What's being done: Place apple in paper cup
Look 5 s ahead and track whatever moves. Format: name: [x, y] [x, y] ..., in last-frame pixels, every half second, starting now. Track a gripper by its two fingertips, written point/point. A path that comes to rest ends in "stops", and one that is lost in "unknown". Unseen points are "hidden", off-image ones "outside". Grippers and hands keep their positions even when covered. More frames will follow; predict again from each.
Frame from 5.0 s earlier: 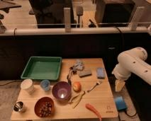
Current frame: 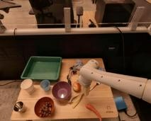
red-yellow apple: [77, 87] [77, 86] [76, 86] [77, 86] [78, 87] [79, 89] [81, 90] [82, 91] [83, 92] [85, 93] [86, 94]
yellow banana peel: [77, 99] [77, 99] [77, 99] [77, 100] [77, 100] [77, 101] [78, 101] [78, 102] [78, 103] [79, 103] [79, 104]
robot's right gripper: [85, 94]/[76, 80] [84, 94]/[74, 81] [83, 94]/[73, 81] [83, 94]/[73, 82] [83, 94]/[73, 82] [85, 96]/[74, 84] [85, 97]/[75, 86] [85, 97]/[76, 88] [82, 95]/[79, 91] [86, 97]/[78, 88] [89, 98]/[79, 87]

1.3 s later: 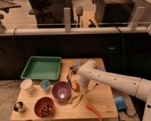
red-yellow apple: [76, 86] [78, 87] [79, 88] [80, 89] [82, 90] [83, 91] [84, 93] [85, 94] [87, 95] [88, 96] [88, 96]
yellow banana peel: [77, 99] [77, 100] [77, 101] [78, 101] [78, 102] [78, 102] [78, 103] stops
robot's right gripper: [83, 94]/[73, 82] [84, 94]/[73, 82] [85, 95]/[74, 84] [85, 97]/[74, 85] [85, 98]/[75, 87] [83, 96]/[78, 90] [84, 95]/[79, 90] [88, 98]/[77, 87] [90, 98]/[80, 87] [92, 99]/[81, 87] [93, 100]/[81, 88]

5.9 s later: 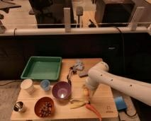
red-yellow apple: [87, 92] [85, 84] [76, 83] [66, 82] [56, 81] [47, 80] [40, 80] [38, 80] [36, 81] [34, 81] [32, 82]
robot's right gripper: [86, 91]/[85, 90] [85, 84]/[84, 83] [69, 80]/[68, 80] [54, 79]/[52, 79] [48, 79]/[47, 79] [42, 80]/[41, 79] [37, 80]/[36, 79] [33, 79]/[32, 79] [30, 80]/[29, 80] [28, 80]/[27, 80] [25, 81]/[24, 80]

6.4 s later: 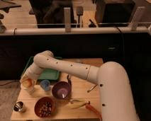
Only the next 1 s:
red-yellow apple: [27, 83] [27, 83] [24, 80]
robot's right gripper: [24, 83]/[23, 83] [26, 84]/[21, 82] [29, 84]/[13, 78]

